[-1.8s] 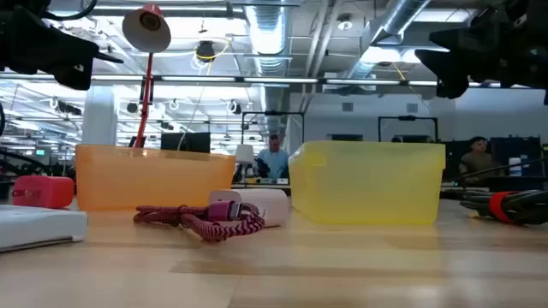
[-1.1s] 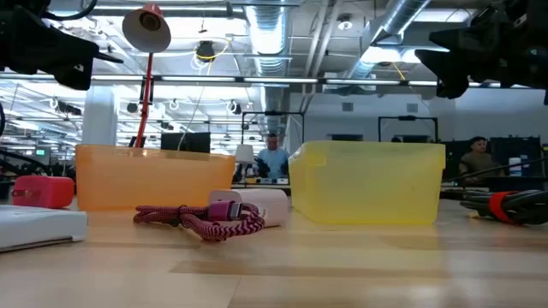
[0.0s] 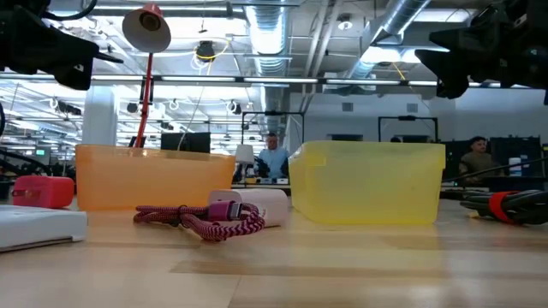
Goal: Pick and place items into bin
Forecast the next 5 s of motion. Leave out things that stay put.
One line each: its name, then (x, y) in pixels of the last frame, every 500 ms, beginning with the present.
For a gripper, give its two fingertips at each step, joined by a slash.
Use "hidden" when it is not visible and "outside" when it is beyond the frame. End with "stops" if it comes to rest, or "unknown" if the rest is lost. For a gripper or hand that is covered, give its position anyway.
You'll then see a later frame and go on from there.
robot's left gripper: (95, 54)/(95, 54) (97, 54)/(97, 54) (96, 54)/(96, 54) (97, 33)/(90, 26) outside (105, 11)/outside (38, 74)/(14, 53) (24, 156)/outside (57, 171)/(26, 181) (63, 178)/(32, 186) (60, 199)/(25, 210)
robot's right gripper: (427, 46)/(414, 60) (427, 46)/(414, 60) (427, 46)/(414, 60) (427, 46)/(414, 60) (427, 46)/(414, 60) (427, 42)/(414, 58) (424, 52)/(412, 69) (424, 56)/(412, 73) stops

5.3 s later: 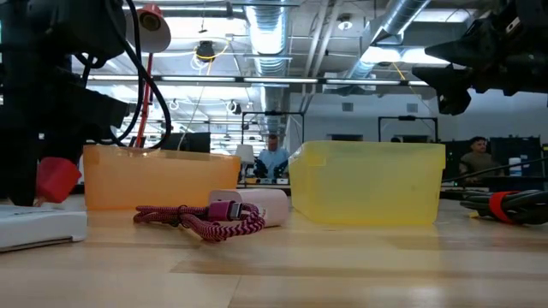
red wall charger: (56, 180) (62, 148) (113, 134) (176, 124) (172, 163) (167, 179) (188, 190) (193, 192) stops
robot's left gripper: (57, 203)/(26, 211) (62, 178)/(33, 185) (121, 93)/(102, 95) (189, 135)/(178, 137) (170, 187)/(158, 189) (164, 198)/(150, 202) (180, 179)/(165, 186) (208, 123)/(195, 126) (216, 31)/(215, 32) (177, 32)/(177, 31) (174, 59)/(171, 62)
robot's right gripper: (423, 61)/(412, 77) (423, 61)/(412, 77) (423, 61)/(412, 78) (423, 61)/(412, 78) (422, 77)/(411, 93) (421, 81)/(411, 97) (421, 80)/(411, 97) (413, 58)/(405, 75) (404, 14)/(400, 30) (476, 24)/(476, 54) outside

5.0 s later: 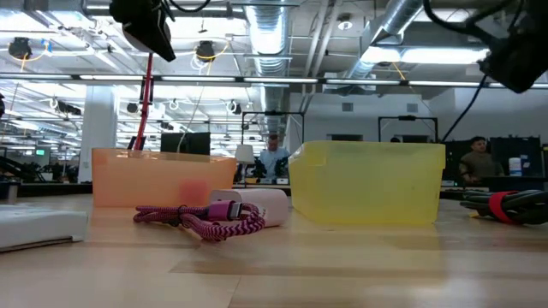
robot's left gripper: (174, 59)/(171, 62) (174, 59)/(171, 61) (173, 60)/(170, 62) (173, 60)/(170, 62) (172, 61)/(169, 62) (172, 61)/(168, 62) (172, 61)/(168, 62) (172, 61)/(169, 62) (167, 50)/(172, 55) (150, 33)/(158, 33) (151, 35)/(157, 32)
robot's right gripper: outside outside outside outside outside outside outside outside (338, 56)/(347, 74) (224, 86)/(230, 98) (171, 127)/(181, 133)

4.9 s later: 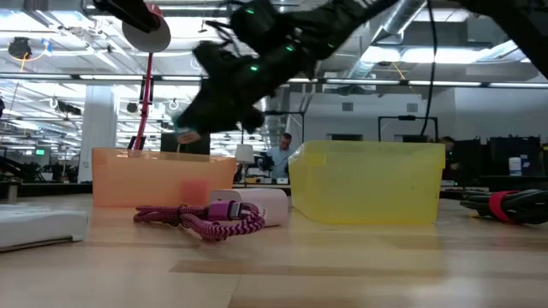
teal wall charger: (186, 129) (167, 157) (150, 181) (135, 191) stops
white wall charger: (249, 208) (249, 208) (249, 208) (249, 208) (249, 208) (249, 208) (249, 208) (249, 208) (251, 207) (245, 178) (234, 129)
robot's left gripper: (151, 33)/(156, 30) (153, 42)/(159, 38) (153, 42)/(160, 37) (154, 42)/(160, 36) (155, 44)/(160, 32) (186, 38)/(171, 5) (223, 104)/(223, 73) (262, 125)/(256, 91) (252, 163)/(262, 151) (251, 214)/(262, 214) (244, 214)/(248, 217)
robot's right gripper: (182, 131)/(191, 138) (154, 162)/(165, 166) (148, 165)/(161, 170) (156, 158)/(168, 164) (206, 24)/(213, 39) outside outside outside stops

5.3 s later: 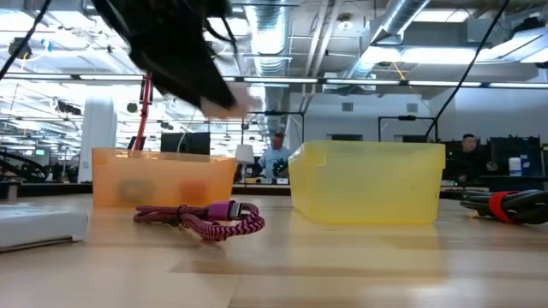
teal wall charger: (134, 191) (134, 191) (130, 191) (121, 190) stops
white wall charger: (227, 99) (172, 140) (149, 171) (153, 187) stops
pink braided cable: (200, 221) (200, 221) (200, 221) (200, 221) (200, 221) (200, 221) (200, 221) (200, 221) (200, 221) (207, 213) (218, 200)
robot's left gripper: (231, 118)/(233, 109) (155, 114)/(160, 115) (151, 176)/(158, 177) (159, 177)/(163, 178) (172, 159)/(177, 158) (192, 35)/(191, 18) (158, 50)/(151, 34) (182, 91)/(130, 77) (227, 124)/(151, 116) (213, 231)/(149, 248) (216, 212)/(214, 213)
robot's right gripper: outside outside outside outside outside outside outside (444, 22)/(454, 30) (451, 46)/(461, 56) (444, 36)/(452, 47) (444, 35)/(452, 47)

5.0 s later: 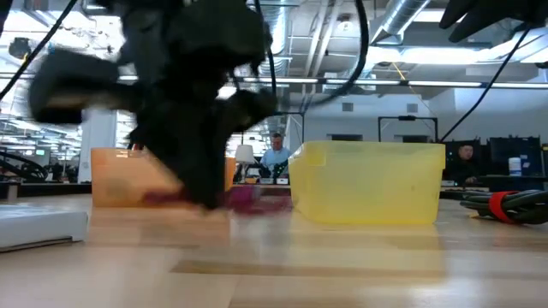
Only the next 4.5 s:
pink braided cable: (218, 200) (307, 92) (361, 111) (366, 158) (362, 183) (358, 206) stops
robot's left gripper: (216, 212)/(214, 213) (325, 84)/(324, 84) (363, 114)/(363, 114) (360, 174)/(358, 175) (362, 169)/(356, 176) (377, 87)/(371, 94) outside outside outside outside
robot's right gripper: (444, 35)/(452, 47) (444, 36)/(452, 47) (444, 37)/(452, 48) (444, 36)/(451, 47) (444, 36)/(451, 47) (493, 33)/(503, 49) (495, 81)/(505, 93) (535, 142)/outside (518, 168)/(546, 168) (506, 186)/(531, 183)

